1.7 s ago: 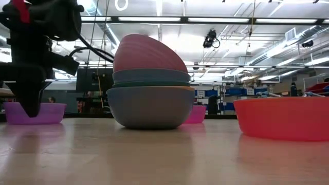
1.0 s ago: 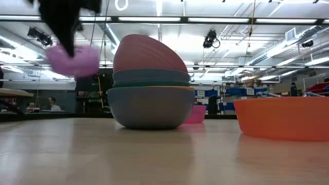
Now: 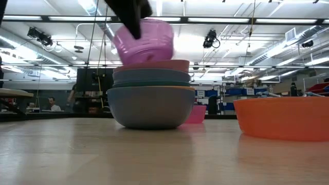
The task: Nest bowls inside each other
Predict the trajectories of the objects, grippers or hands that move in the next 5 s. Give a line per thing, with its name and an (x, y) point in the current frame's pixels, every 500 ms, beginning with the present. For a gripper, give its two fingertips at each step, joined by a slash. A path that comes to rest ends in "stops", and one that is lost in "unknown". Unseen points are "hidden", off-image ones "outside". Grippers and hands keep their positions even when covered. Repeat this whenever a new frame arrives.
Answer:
small translucent purple bowl: (143, 43) (148, 58) hidden hidden hidden hidden hidden hidden hidden hidden hidden
small translucent orange bowl: (294, 119) (294, 119) (294, 119) (294, 119) (281, 107) (259, 86) (238, 66) (181, 42) (153, 61) (147, 63) (144, 63)
large dusty pink bowl: (151, 79) (151, 79) (151, 79) (151, 79) (151, 79) (151, 79) (151, 79) (144, 74) (148, 76) (146, 77) (145, 77)
large light blue bowl: (151, 88) (151, 88) (151, 88) (151, 88) (151, 88) (151, 88) (151, 88) (145, 85) stops
robot's left gripper: (137, 39)/(137, 38) (142, 46)/(139, 44) (146, 36)/(143, 34) outside outside outside outside outside outside outside (81, 4)/outside
robot's right gripper: outside outside outside (276, 22)/(278, 39) (287, 74)/(289, 86) (296, 141)/(297, 142) (220, 65)/(220, 65) (159, 11)/(159, 11) (138, 58)/(138, 58) (140, 37)/(146, 44) (176, 59)/(181, 62)

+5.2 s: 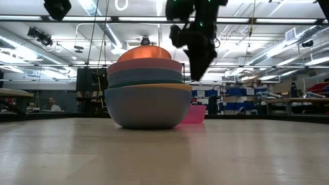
small translucent pink bowl: (188, 114) (188, 114) (192, 109) (197, 103) (193, 90) (157, 42) (155, 49) (153, 57) (151, 64) hidden hidden
robot's right gripper: (192, 79)/(196, 80) (202, 99)/(203, 99) (194, 97)/(193, 98) (200, 124)/(199, 123) (191, 90)/(191, 90) (154, 43)/(154, 43) (164, 63)/(164, 63) (147, 53)/(147, 54) (152, 54)/(152, 58) (148, 22)/(149, 27) outside

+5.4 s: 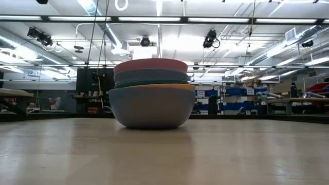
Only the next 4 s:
robot's left gripper: outside outside outside (81, 3)/outside (85, 32)/(80, 23) (86, 55)/(85, 51) (71, 67)/(56, 66) stops
robot's right gripper: outside (251, 1)/(252, 7) (250, 35)/(251, 42) (247, 59)/(248, 63) (245, 64)/(248, 68) stops

